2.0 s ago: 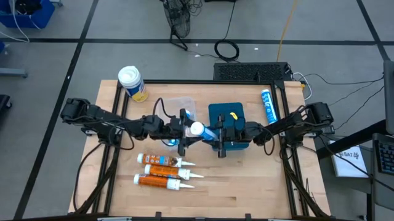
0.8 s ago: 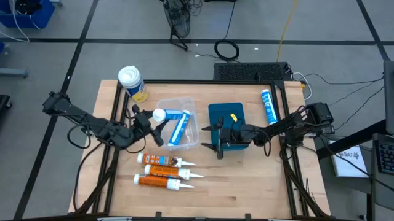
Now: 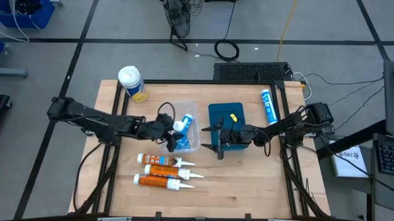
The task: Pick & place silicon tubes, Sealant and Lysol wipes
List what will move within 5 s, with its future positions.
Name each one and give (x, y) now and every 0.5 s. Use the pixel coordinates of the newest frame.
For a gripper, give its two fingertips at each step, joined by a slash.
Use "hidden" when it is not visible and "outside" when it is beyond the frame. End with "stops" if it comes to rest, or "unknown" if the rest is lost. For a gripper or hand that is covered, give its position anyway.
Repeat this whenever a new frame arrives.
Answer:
blue silicone tube: (182, 135) (188, 132) stops
blue silicone tube: (269, 109) (269, 109) (269, 109) (269, 109) (270, 109) (271, 109) (263, 115) (259, 118) (255, 121) (253, 122) (250, 123)
robot's left gripper: (181, 127)/(184, 135) (185, 125)/(189, 131) (184, 121)/(190, 131) (183, 126)/(183, 137) (173, 129)/(172, 140) stops
robot's right gripper: (200, 143)/(200, 130) (200, 144)/(200, 131) (200, 144)/(200, 131) (211, 130)/(216, 119) (250, 104)/(260, 100) (262, 109)/(272, 106) (256, 118)/(266, 115) (257, 125)/(266, 121) (260, 134)/(268, 130) (256, 138)/(264, 133) (256, 136)/(262, 132)

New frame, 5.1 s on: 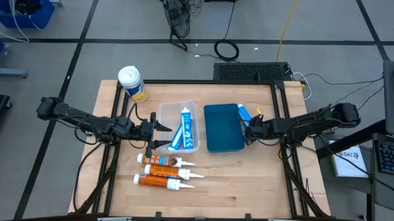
blue silicone tube: (249, 123) (251, 120) (251, 111) (248, 106) (250, 105) (253, 104) (254, 102) (248, 100) (232, 105) (223, 114) (221, 120)
robot's right gripper: (256, 136)/(262, 132) (254, 132)/(261, 129) (248, 118)/(255, 115) (245, 113)/(252, 110) (246, 113)/(253, 110) (249, 113)/(256, 110) (251, 109)/(259, 107) (246, 107)/(254, 104) (230, 114)/(236, 108) (225, 122)/(228, 115) (223, 130)/(225, 121)

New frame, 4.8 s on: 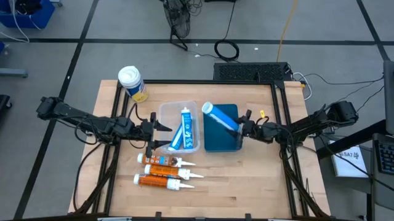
blue silicone tube: (221, 117) (220, 123) (220, 133) (229, 157) (229, 158) (222, 141) (221, 132) (219, 132) (208, 135) (199, 135) (198, 134)
robot's left gripper: (174, 131)/(173, 142) (174, 131)/(173, 142) (174, 131)/(173, 142) (174, 131)/(173, 142) (174, 131)/(173, 142) (174, 131)/(173, 142) (174, 131)/(173, 142) (174, 130)/(173, 141) (175, 124)/(175, 135) (189, 129)/(188, 141) (204, 129)/(204, 143)
robot's right gripper: (223, 126)/(226, 119) (223, 133)/(224, 124) (223, 141)/(223, 133) (233, 161)/(228, 153) (238, 166)/(231, 158) (226, 146)/(224, 137) (224, 141)/(223, 133) (225, 141)/(224, 132) (209, 144)/(208, 135) (203, 144)/(202, 134) (202, 143)/(202, 133)

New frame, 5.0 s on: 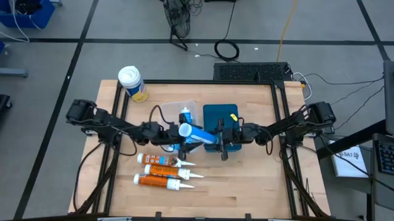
blue silicone tube: (198, 134) (198, 136) (169, 122) (167, 128) (175, 132) (179, 131) (185, 130) (177, 128) stops
robot's left gripper: (204, 129)/(204, 143) (203, 129)/(204, 139) (174, 113)/(180, 122) (171, 121)/(177, 128) (180, 126)/(185, 132) (179, 123)/(187, 134) (180, 120)/(185, 129) (174, 121)/(175, 134) (169, 145)/(166, 159) (175, 160)/(173, 173) (178, 175)/(175, 186)
robot's right gripper: (202, 143)/(202, 133) (202, 144)/(202, 134) (202, 145)/(202, 134) (202, 145)/(202, 135) (202, 145)/(202, 135) (202, 145)/(202, 136) (202, 145)/(202, 136) (202, 146)/(202, 137) (203, 146)/(202, 137) (204, 153)/(203, 144) (204, 153)/(203, 143)

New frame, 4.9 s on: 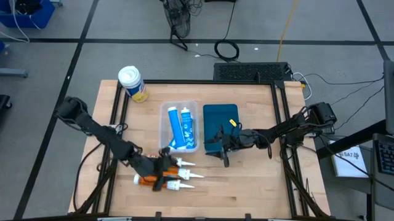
orange sealant tube: (161, 182) (161, 182) (159, 184) (156, 187) (159, 188) (156, 188) (163, 194) (181, 201) (196, 179) (201, 151) (200, 135)
robot's left gripper: (179, 169)/(176, 181) (169, 182)/(168, 191) (162, 179)/(162, 188) (159, 178)/(160, 188) (161, 180)/(163, 189) (158, 179)/(161, 188) (167, 191)/(168, 199) (185, 200)/(181, 210) (200, 176)/(197, 186) (209, 148)/(206, 159) (209, 115)/(208, 126)
robot's right gripper: (204, 153)/(203, 144) (204, 153)/(203, 143) (204, 153)/(203, 144) (204, 153)/(203, 144) (204, 153)/(203, 144) (204, 153)/(203, 144) (204, 153)/(203, 144) (204, 153)/(203, 144) (204, 153)/(203, 144) (204, 149)/(204, 139) (213, 138)/(215, 129)

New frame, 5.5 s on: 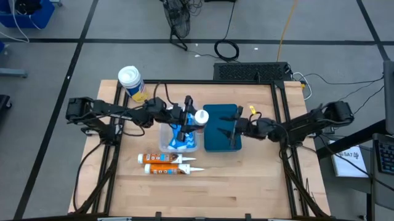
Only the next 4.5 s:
orange sealant tube: (198, 121) (199, 123) (200, 126) (201, 127) (203, 128) (216, 131) (222, 132) (230, 145) (242, 160) (225, 144)
robot's left gripper: (207, 117)/(205, 127) (207, 119)/(205, 129) (207, 122)/(205, 132) (207, 124)/(205, 133) (205, 122)/(202, 138) (188, 122)/(183, 136) (185, 120)/(181, 134) stops
robot's right gripper: (215, 127)/(218, 117) (204, 133)/(206, 117) (199, 134)/(199, 120) (197, 133)/(197, 124) (197, 134)/(197, 125) (213, 141)/(213, 133) (217, 135)/(217, 128) (233, 157)/(226, 150) (246, 171)/(237, 166) (222, 150)/(219, 142)

